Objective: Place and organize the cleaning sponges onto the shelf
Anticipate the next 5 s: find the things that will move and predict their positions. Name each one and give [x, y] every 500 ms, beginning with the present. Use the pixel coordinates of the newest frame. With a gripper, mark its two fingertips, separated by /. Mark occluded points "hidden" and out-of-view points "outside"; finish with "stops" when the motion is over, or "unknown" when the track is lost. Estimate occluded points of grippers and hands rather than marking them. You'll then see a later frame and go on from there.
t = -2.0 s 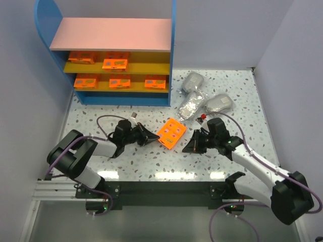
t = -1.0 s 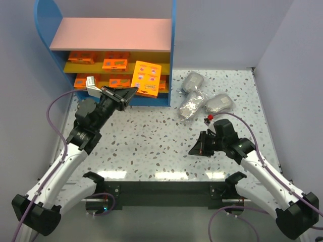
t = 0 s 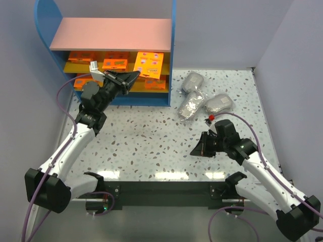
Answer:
bag of silver sponges: [191, 105] [191, 105] [191, 105] [191, 105] [191, 105] [190, 105] [189, 103] [186, 115] [169, 129] [170, 131] [175, 131]
robot's left gripper: [139, 72]/[139, 72] [143, 72]/[143, 72] [145, 63]/[145, 63] [144, 66]/[145, 60] [139, 90]/[143, 80] [134, 132]/[144, 125] [132, 140]/[142, 134] [135, 142]/[146, 136] [139, 147]/[148, 139] [147, 140]/[156, 131] [158, 133]/[167, 129]
robot's right gripper: [191, 153]/[191, 153] [191, 153]/[191, 153] [190, 152]/[190, 152] [189, 150]/[191, 151] [186, 128]/[199, 133] [188, 110]/[202, 117] [187, 103]/[198, 109] [189, 118]/[194, 122] [165, 138]/[172, 144] [168, 133]/[179, 141] [181, 142]/[193, 149]

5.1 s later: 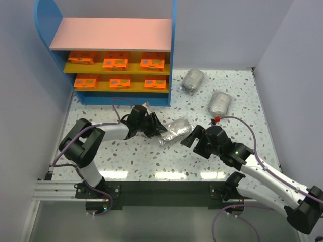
bag of silver sponges: [176, 131] [166, 127] [130, 81] [111, 33] [82, 25] [70, 28] stops
bag of silver sponges: [220, 104] [220, 104] [220, 104] [220, 104] [220, 104] [220, 104] [220, 104] [220, 104] [220, 104] [219, 105] [203, 116]
robot's left gripper: [161, 133]/[166, 130] [155, 133]/[155, 133] [113, 94]/[113, 94] [98, 46]/[98, 46] [70, 37]/[70, 37] [60, 39]/[60, 39] [59, 42]/[57, 26] [77, 65]/[78, 48] [106, 115]/[114, 106] [116, 128]/[126, 122] [120, 132]/[129, 125]
robot's right gripper: [182, 142]/[194, 150] [187, 144]/[199, 152] [189, 142]/[201, 148] [185, 143]/[198, 147] [188, 149]/[201, 151] [188, 150]/[201, 151] [186, 149]/[200, 151] [192, 126]/[209, 132] [220, 97]/[234, 107] [215, 99]/[228, 106] [202, 112]/[211, 118]

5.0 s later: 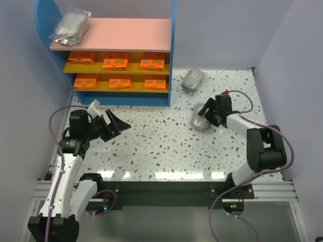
bag of silver sponges: [201, 117] [166, 134] [155, 134] [154, 135] [153, 129] [142, 102] [115, 40] [112, 20] [115, 24] [118, 28] [118, 28]
robot's left gripper: [121, 132]/[130, 126] [128, 142]/[137, 133] [135, 143]/[144, 135] [138, 145]/[144, 141] [143, 141]/[143, 141] [130, 113]/[130, 113] [106, 54]/[106, 54] [101, 32]/[101, 32] [105, 41]/[105, 34] [104, 47]/[104, 29] [114, 111]/[121, 103]
robot's right gripper: [198, 114]/[208, 121] [166, 131]/[174, 142] [150, 131]/[158, 143] [154, 133]/[163, 144] [169, 138]/[179, 148] [182, 142]/[193, 150] [185, 144]/[197, 151] [191, 144]/[203, 150] [193, 145]/[205, 151] [190, 134]/[204, 141] [192, 100]/[205, 110]

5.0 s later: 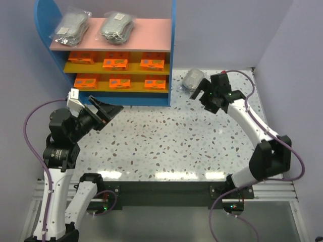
bag of silver sponges: [193, 80] [193, 80] [192, 81] [191, 99] [179, 137] [159, 139] [151, 135] [155, 132] [153, 128] [145, 104] [140, 54]
robot's left gripper: [114, 114]/[122, 106] [114, 135]/[125, 130] [113, 142]/[124, 136] [116, 144]/[126, 136] [122, 146]/[130, 135] [130, 148]/[137, 137] [131, 146]/[140, 135] [140, 140]/[145, 135] [143, 139]/[143, 139] [133, 115]/[133, 115] [121, 59]/[121, 59]
robot's right gripper: [192, 98]/[205, 107] [191, 78]/[203, 88] [190, 76]/[201, 85] [192, 93]/[201, 101] [177, 135]/[187, 143] [152, 132]/[160, 144] [152, 137]/[163, 148] [170, 146]/[183, 155] [180, 151]/[194, 159] [185, 150]/[200, 157] [188, 150]/[203, 157]

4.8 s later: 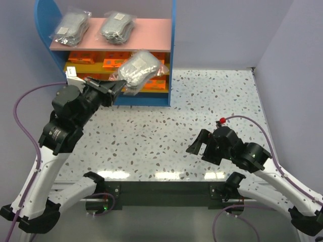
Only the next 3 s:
bag of silver sponges: [140, 71] [140, 22] [148, 24] stops
robot's left gripper: [125, 80]/[125, 80] [130, 37]/[130, 37] [144, 34]/[144, 34] [148, 42]/[150, 25] [134, 46]/[139, 30] [116, 87]/[128, 78] [104, 92]/[120, 87]
robot's right gripper: [187, 150]/[202, 157] [192, 149]/[207, 156] [195, 148]/[210, 155] [197, 148]/[211, 156] [196, 148]/[211, 155] [191, 145]/[207, 149] [190, 140]/[208, 143]

